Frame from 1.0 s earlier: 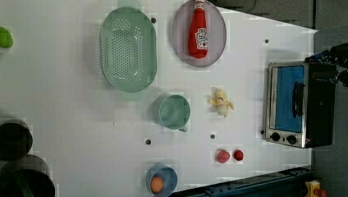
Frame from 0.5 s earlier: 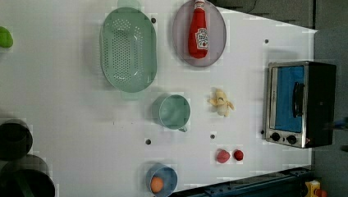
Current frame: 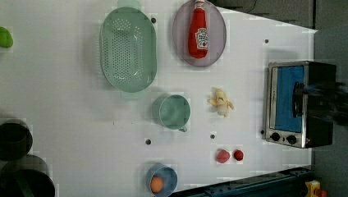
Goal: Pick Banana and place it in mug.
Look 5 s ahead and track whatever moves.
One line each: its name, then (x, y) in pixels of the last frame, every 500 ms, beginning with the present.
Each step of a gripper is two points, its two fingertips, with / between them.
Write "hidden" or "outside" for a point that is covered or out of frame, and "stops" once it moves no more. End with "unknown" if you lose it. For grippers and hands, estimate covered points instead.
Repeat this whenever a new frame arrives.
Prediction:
peeled banana plush toy: (221, 103) (221, 103) (221, 103) (221, 102) (226, 95) (260, 91) (296, 86) (212, 103) (188, 126) (173, 113) (171, 112)
black robot gripper: (297, 91)/(310, 114) (239, 104)/(256, 114) (216, 101)/(230, 109) (211, 103)/(224, 109) (219, 100)/(230, 104) (253, 97)/(266, 101) (286, 94)/(301, 102) (204, 111)/(216, 116) (183, 133)/(194, 137) (181, 108)/(198, 124) (206, 103)/(226, 122)

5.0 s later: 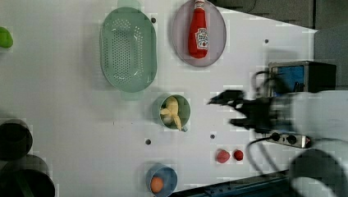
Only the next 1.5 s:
black robot gripper: (208, 102)/(229, 122) (296, 83)/(309, 112) (316, 96)/(331, 123) (320, 101)/(336, 127)

